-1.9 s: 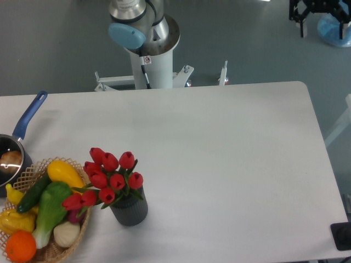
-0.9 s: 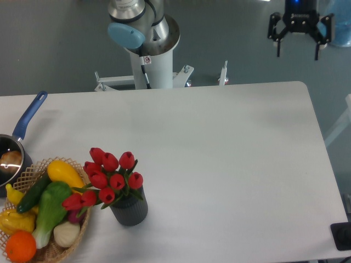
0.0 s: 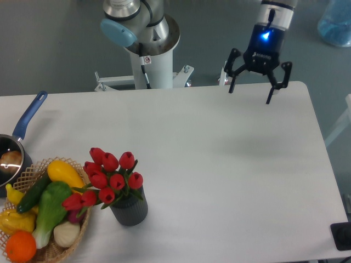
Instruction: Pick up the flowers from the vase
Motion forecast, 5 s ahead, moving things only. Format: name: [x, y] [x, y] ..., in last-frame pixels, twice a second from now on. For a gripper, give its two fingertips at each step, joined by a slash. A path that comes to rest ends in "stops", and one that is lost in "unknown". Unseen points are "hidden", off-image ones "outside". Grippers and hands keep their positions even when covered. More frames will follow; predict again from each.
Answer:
gripper: [265, 103]/[231, 93] [229, 114]/[196, 100] [212, 110]/[178, 96] [198, 115]/[165, 99] [191, 134]/[160, 116] [179, 163]/[151, 142] [164, 186]/[138, 163] [154, 190]/[130, 165] [147, 194]/[124, 169] [140, 196]/[117, 170] [133, 196]/[111, 169]

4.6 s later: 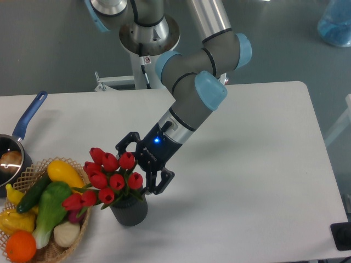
bouquet of red tulips: [108, 182] [107, 182] [107, 182] [106, 182] [106, 182] [105, 182] [104, 181] [105, 178] [107, 173] [105, 166] [104, 158]
gripper: [138, 196]/[116, 170] [132, 197]/[111, 170] [129, 199]/[109, 172] [127, 200]/[107, 174] [124, 199]/[107, 177] [122, 196]/[110, 181] [117, 195]/[106, 179] [119, 193]/[108, 178] [120, 189]/[109, 175] [116, 184]/[105, 169] [117, 179]/[105, 163]

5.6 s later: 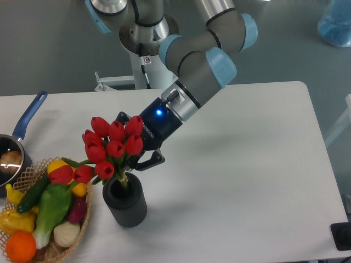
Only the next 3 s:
bouquet of red tulips: [104, 153] [99, 140] [95, 130] [106, 123] [133, 116] [160, 110] [175, 107]
gripper: [116, 174]/[103, 159] [110, 163]/[97, 147] [107, 155]/[92, 139] [104, 148]/[89, 132] [117, 141]/[100, 125] [164, 134]/[145, 119] [182, 134]/[163, 120]

